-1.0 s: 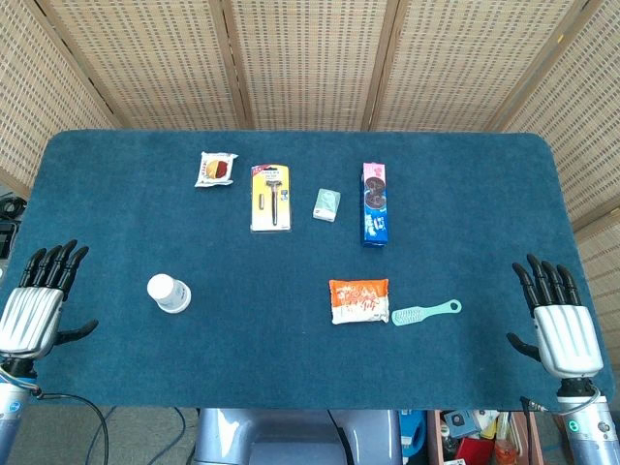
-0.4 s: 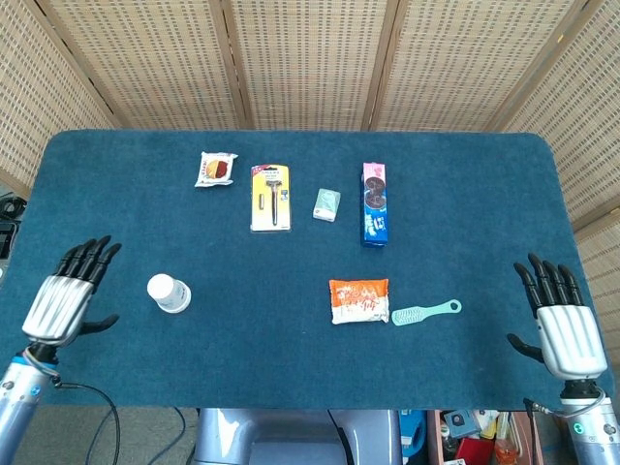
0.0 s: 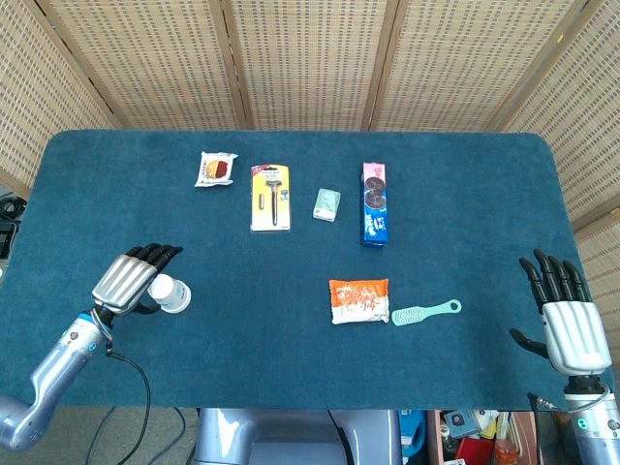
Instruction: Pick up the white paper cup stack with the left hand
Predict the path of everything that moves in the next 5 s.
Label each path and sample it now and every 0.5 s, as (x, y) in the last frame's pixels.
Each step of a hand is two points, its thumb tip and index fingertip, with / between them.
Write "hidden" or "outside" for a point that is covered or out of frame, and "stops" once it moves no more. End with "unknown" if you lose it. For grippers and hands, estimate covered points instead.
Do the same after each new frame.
white paper cup stack: (170, 293) (170, 293) (170, 294) (183, 279) (228, 258) (307, 238) (343, 248) (346, 254) (347, 257) stops
single white paper cup: (171, 294) (171, 294) (171, 295) (188, 280) (235, 260) (314, 240) (350, 250) (353, 256) (354, 259) stops
left robot hand: (158, 307)/(182, 249) (157, 309)/(178, 264) (162, 306)/(171, 274) (174, 291)/(174, 258) (216, 267)/(211, 237) (292, 243)/(290, 215) (326, 252)/(325, 223) (330, 258)/(328, 230) (332, 262)/(331, 234) stops
right robot hand: (511, 330)/(521, 260) (515, 329)/(528, 258) (517, 329)/(531, 258) (515, 329)/(528, 257) (496, 315)/(500, 252) (457, 286)/(441, 244) (404, 274)/(387, 244) (381, 272)/(363, 248) (374, 271)/(352, 249) (372, 272)/(352, 252) (371, 273)/(351, 255)

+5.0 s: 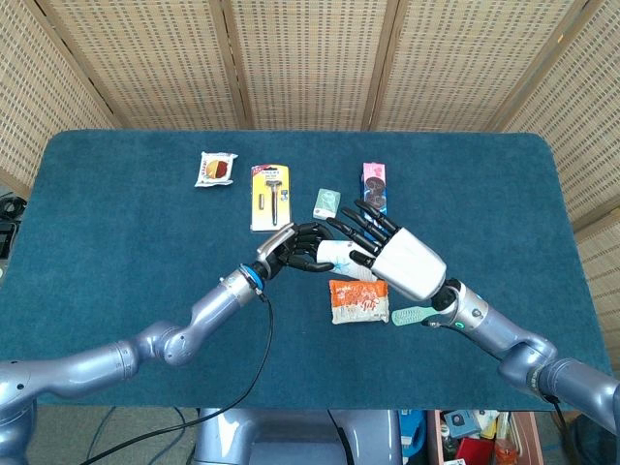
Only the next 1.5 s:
white paper cup stack: (348, 260) (336, 253) (284, 234) (215, 244)
single white paper cup: (356, 262) (368, 260) (383, 263) (391, 272)
left robot hand: (334, 265)/(331, 238) (325, 260)/(323, 233) (275, 241)/(271, 214) (207, 252)/(209, 223)
right robot hand: (371, 273)/(351, 255) (380, 274)/(360, 253) (403, 279)/(388, 258) (405, 284)/(389, 265)

